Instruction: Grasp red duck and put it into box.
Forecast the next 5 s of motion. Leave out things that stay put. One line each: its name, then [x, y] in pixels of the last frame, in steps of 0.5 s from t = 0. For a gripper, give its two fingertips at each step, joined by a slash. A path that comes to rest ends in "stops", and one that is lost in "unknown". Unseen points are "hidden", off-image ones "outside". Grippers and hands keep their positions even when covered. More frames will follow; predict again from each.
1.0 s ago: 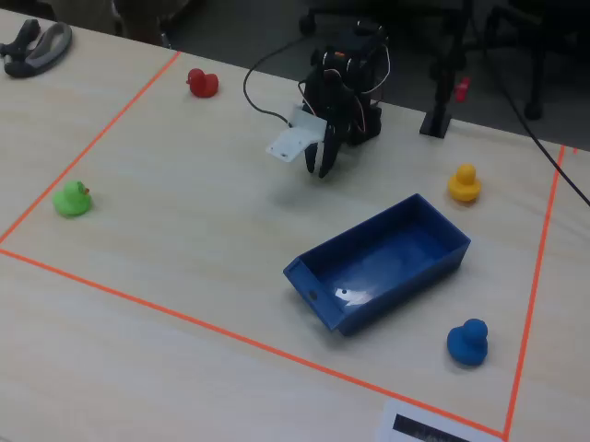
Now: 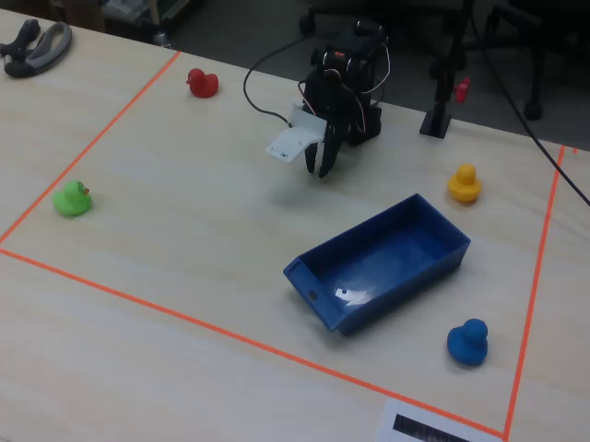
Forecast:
gripper: [314, 174]/[318, 177] [314, 174]/[318, 177] [314, 174]/[315, 175] [286, 154]/[298, 162] [206, 83]/[210, 100] [166, 41]/[158, 60] [159, 29]/[146, 50] [162, 25]/[149, 48] [177, 34]/[165, 58] [189, 50]/[180, 75] [198, 75]/[192, 99]

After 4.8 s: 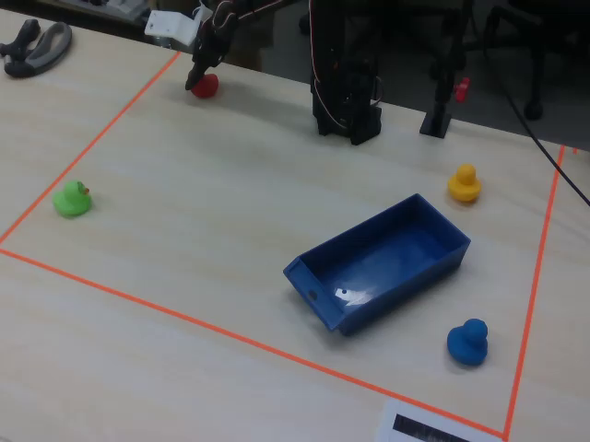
red duck: [203, 84] [206, 82] [221, 79] [236, 76] [260, 85] [320, 142] [380, 199] [386, 241] [373, 254] stops
gripper: [193, 64]/[186, 88] [200, 80]/[199, 84] [206, 80]/[205, 84] [174, 54]/[172, 57] [268, 115]/[270, 116] [367, 186]/[371, 187] [387, 232]/[391, 233] [372, 215]/[404, 229] [313, 160]/[313, 160] [311, 179]/[311, 179] [317, 175]/[317, 175]

